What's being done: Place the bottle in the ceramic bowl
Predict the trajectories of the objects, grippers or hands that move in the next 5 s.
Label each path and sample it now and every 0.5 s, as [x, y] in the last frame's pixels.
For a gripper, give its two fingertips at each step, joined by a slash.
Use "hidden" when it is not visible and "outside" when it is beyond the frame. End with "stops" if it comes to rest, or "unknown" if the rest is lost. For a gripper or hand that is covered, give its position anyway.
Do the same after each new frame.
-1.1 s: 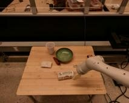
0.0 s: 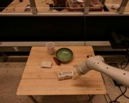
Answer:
robot's right gripper: [74, 67]/[73, 79] [74, 67]/[73, 79] [71, 69]/[71, 80] [70, 69]/[69, 80] [69, 68]/[68, 80] [68, 68]/[68, 79] [67, 68]/[66, 79] [66, 68]/[65, 79] [65, 67]/[65, 78] [65, 67]/[65, 77] [65, 65]/[64, 76]

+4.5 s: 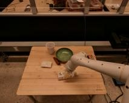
white labeled plastic bottle: [67, 75] [67, 75] [68, 74] [68, 74] [68, 72] [69, 69] [70, 62] [70, 55] [70, 55] [69, 55] [67, 55]
robot's right gripper: [65, 67]/[65, 77] [65, 65]/[64, 76] [64, 66]/[64, 76] [64, 65]/[64, 75] [65, 65]/[64, 72] [66, 65]/[65, 71] [68, 59]/[68, 63] [67, 55]/[67, 55] [68, 53]/[68, 58] [68, 52]/[67, 58] [67, 52]/[65, 58]

